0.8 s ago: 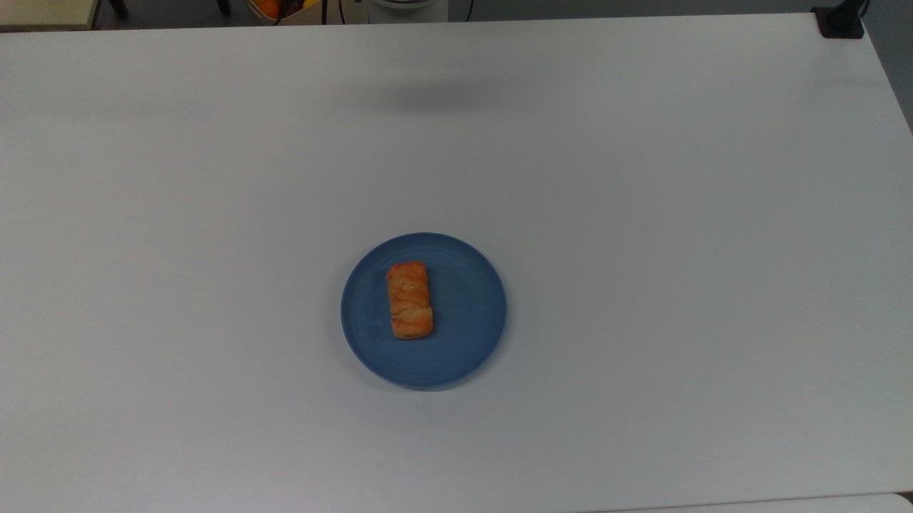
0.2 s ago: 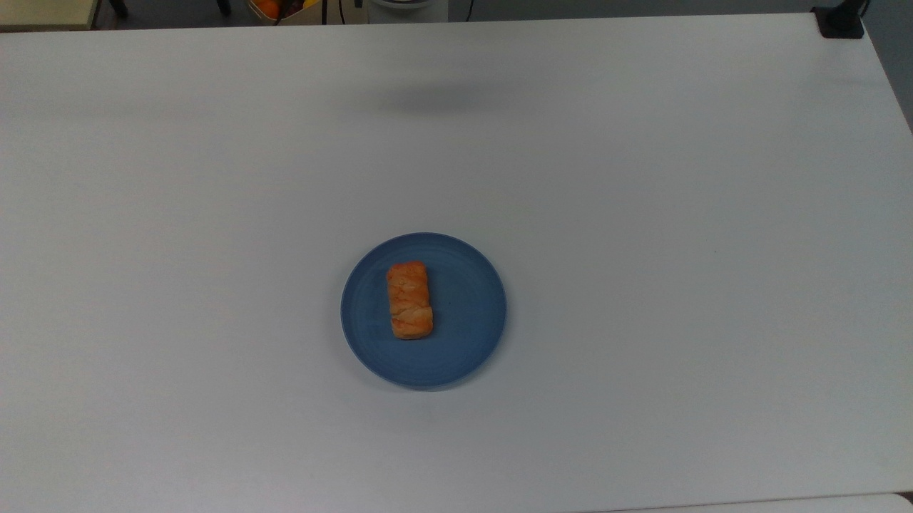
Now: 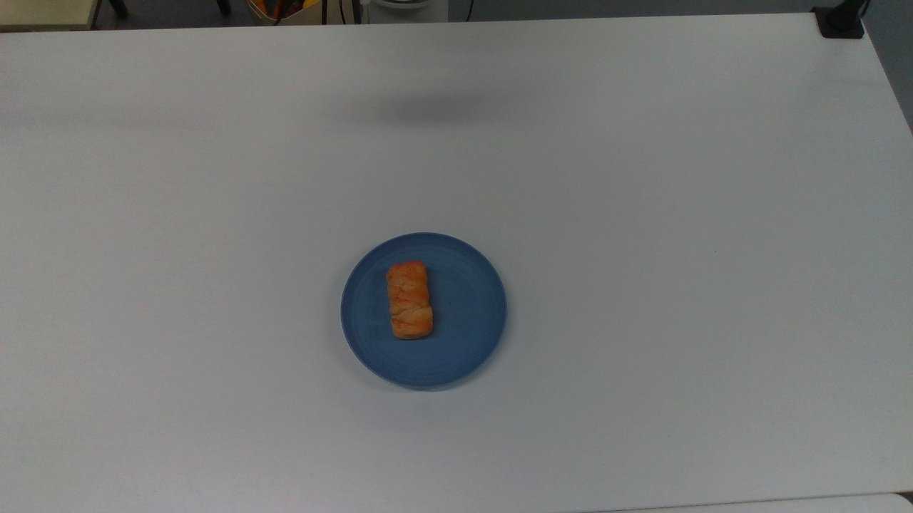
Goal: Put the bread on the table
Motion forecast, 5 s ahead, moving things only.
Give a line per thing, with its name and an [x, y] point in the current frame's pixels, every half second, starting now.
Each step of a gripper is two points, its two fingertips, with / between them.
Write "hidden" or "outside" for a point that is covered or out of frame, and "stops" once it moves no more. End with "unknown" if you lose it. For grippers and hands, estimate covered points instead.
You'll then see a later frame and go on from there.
golden rectangular bread: [409, 301] [409, 301] [409, 301] [409, 301] [409, 301] [409, 301] [409, 301] [409, 301] [411, 301] [411, 301] [407, 258]
gripper: [274, 10]/[353, 18] [277, 103]/[356, 110] [306, 184]/[380, 188] [343, 247]/[411, 246] [360, 276]/[425, 279] [372, 287]/[435, 290] [377, 304]/[435, 306] [384, 306]/[437, 307] [396, 309]/[426, 310] [407, 310]/[414, 310] [402, 273]/[409, 274]

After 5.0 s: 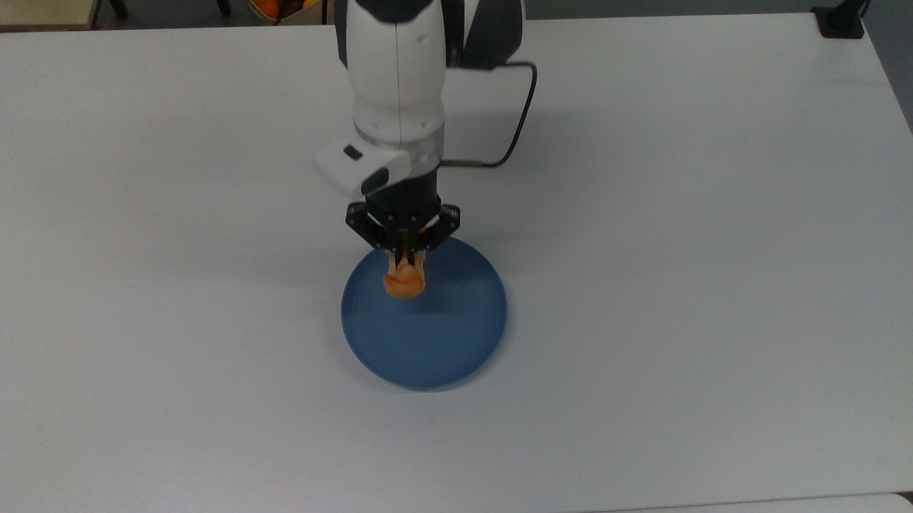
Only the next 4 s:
golden rectangular bread: [407, 256] [433, 229] [528, 219] [586, 253] [599, 273] [604, 279] [612, 281] stops
gripper: [401, 271]/[409, 271] [418, 237]/[426, 237] [535, 224]/[542, 224] [586, 261]/[594, 260] [604, 281]/[611, 280] [587, 287]/[620, 283] [575, 284]/[635, 277] [569, 276]/[636, 269] [489, 207]/[559, 204]

